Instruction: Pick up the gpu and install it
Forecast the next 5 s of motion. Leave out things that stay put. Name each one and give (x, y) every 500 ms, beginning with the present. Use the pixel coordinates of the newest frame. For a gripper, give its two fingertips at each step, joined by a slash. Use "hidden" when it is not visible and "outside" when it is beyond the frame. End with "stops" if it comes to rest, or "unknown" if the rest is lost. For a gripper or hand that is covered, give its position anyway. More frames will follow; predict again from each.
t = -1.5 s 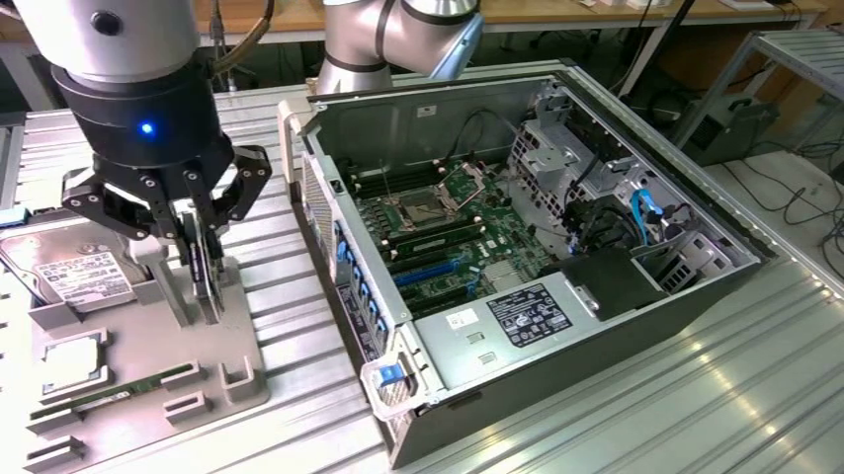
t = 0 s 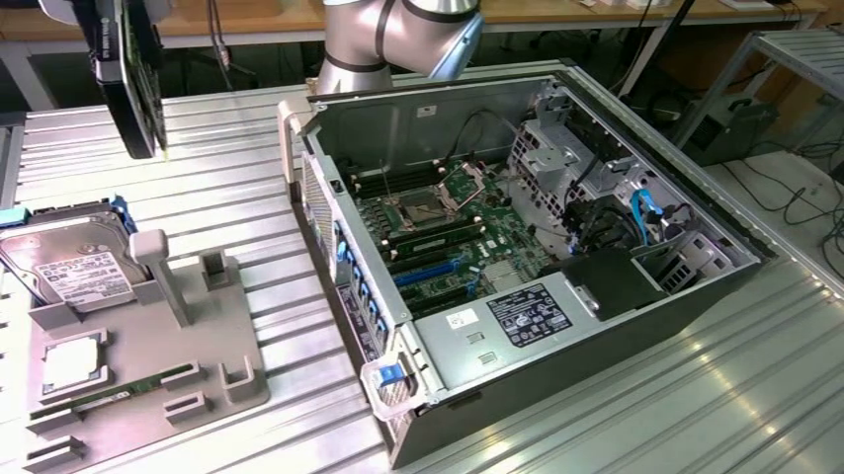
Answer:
black graphics card with fan: (129, 79) (136, 78) (143, 77) (150, 76) (157, 76) (164, 75) (168, 75) (173, 74) (178, 74) (182, 73) (187, 72)
gripper: (151, 62)/(115, 64) (157, 62)/(122, 64) (165, 61)/(130, 64) (168, 61)/(133, 63) (174, 60)/(140, 63) (181, 60)/(147, 62) (186, 59)/(153, 62) (190, 59)/(157, 62) (194, 59)/(161, 61) (197, 58)/(164, 61) (201, 58)/(168, 61)

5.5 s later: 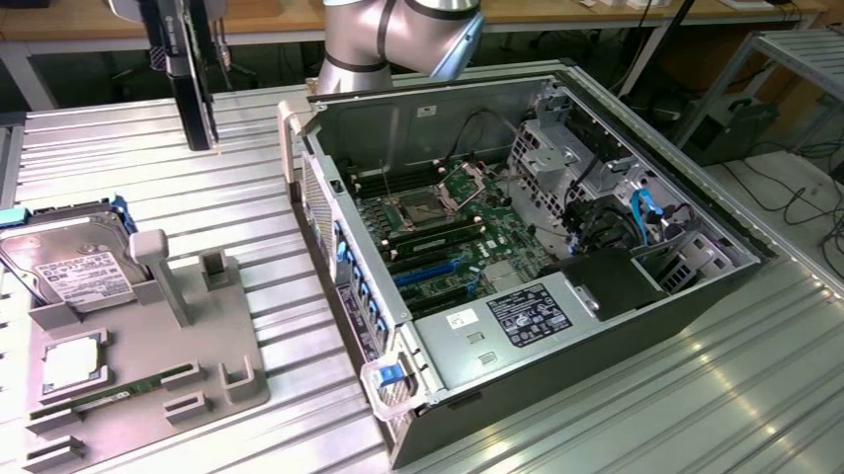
black graphics card with fan: (190, 72) (196, 71) (200, 71) (204, 71) (208, 70) (212, 70) (215, 70) (219, 69) (223, 69) (228, 68) (232, 67)
gripper: (204, 58)/(171, 60) (209, 58)/(177, 60) (213, 57)/(181, 60) (217, 57)/(184, 59) (220, 57)/(188, 59) (222, 57)/(190, 59) (226, 56)/(194, 59) (229, 56)/(198, 58) (233, 56)/(201, 58) (237, 55)/(206, 58) (240, 55)/(209, 57)

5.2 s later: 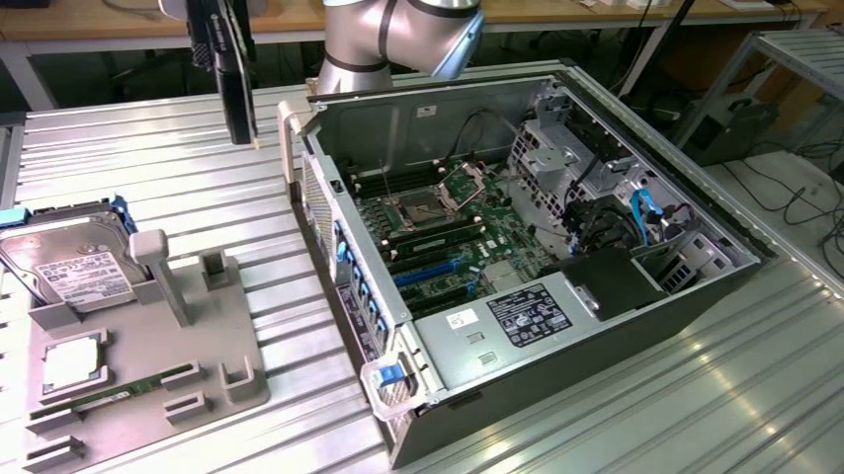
black graphics card with fan: (233, 67) (238, 67) (243, 66) (248, 66) (253, 65) (259, 64) (269, 63) (281, 63) (293, 62) (310, 62) (320, 62)
gripper: (241, 55)/(211, 57) (246, 54)/(216, 57) (252, 54)/(221, 56) (256, 54)/(226, 56) (261, 53)/(231, 55) (268, 53)/(238, 55) (277, 52)/(248, 54) (286, 52)/(258, 54) (296, 51)/(268, 53) (311, 51)/(284, 53) (321, 50)/(295, 53)

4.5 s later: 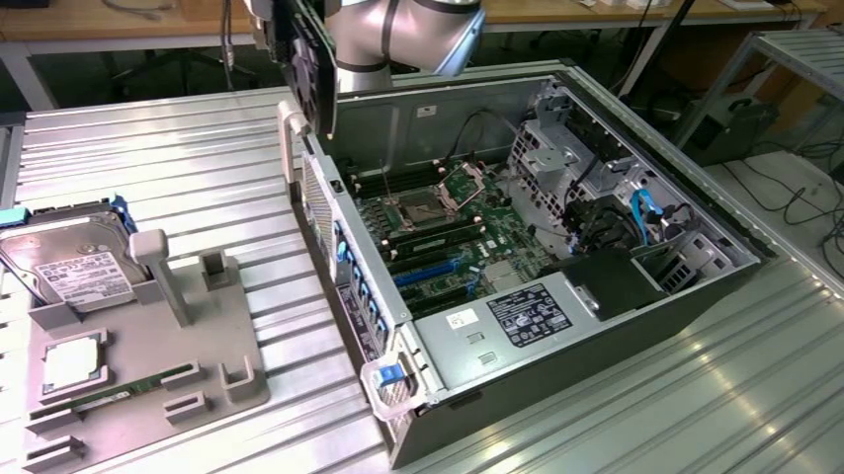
black graphics card with fan: (310, 62) (320, 62) (329, 61) (336, 61) (344, 60) (350, 59) (355, 59) (360, 59) (368, 58) (377, 58) (385, 57)
gripper: (311, 51)/(284, 53) (321, 50)/(295, 53) (329, 50)/(303, 53) (336, 50)/(310, 52) (343, 49)/(318, 52) (349, 49)/(324, 52) (354, 49)/(329, 51) (362, 48)/(338, 51) (372, 48)/(348, 50) (378, 48)/(355, 50) (384, 47)/(361, 50)

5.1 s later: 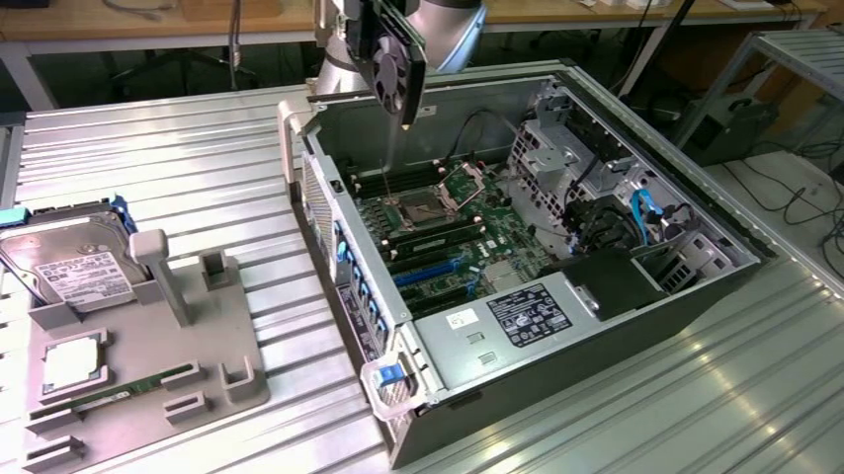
black graphics card with fan: (386, 57) (391, 56) (396, 56) (402, 55) (411, 55) (417, 55) (423, 54) (429, 54) (438, 54) (449, 53) (460, 53)
gripper: (386, 47)/(363, 50) (391, 47)/(369, 50) (396, 47)/(374, 49) (401, 47)/(378, 49) (411, 47)/(389, 49) (416, 47)/(395, 49) (423, 47)/(401, 50) (428, 47)/(407, 50) (435, 47)/(414, 50) (444, 47)/(424, 50) (452, 47)/(432, 49)

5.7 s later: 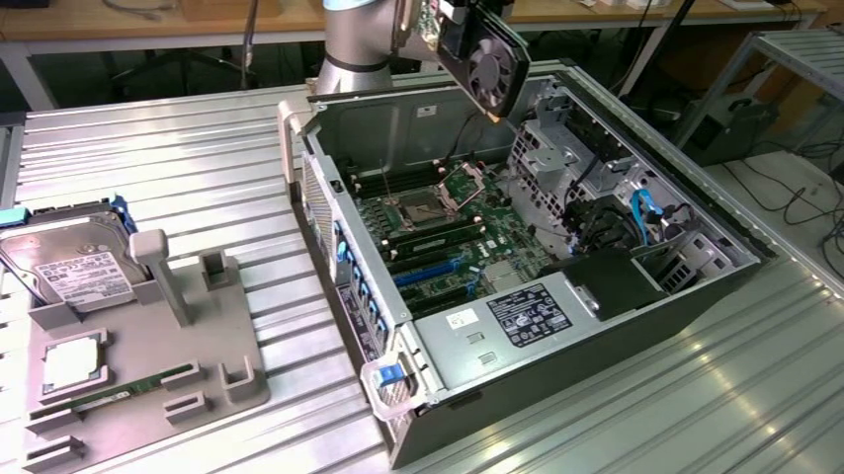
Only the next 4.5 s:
black graphics card with fan: (475, 53) (485, 53) (498, 53) (507, 52) (517, 51) (536, 51) (547, 50) stops
gripper: (477, 47)/(459, 50) (488, 49)/(470, 52) (501, 50)/(483, 52) (511, 50)/(493, 52) (527, 49)/(510, 51) (549, 49)/(534, 51) stops

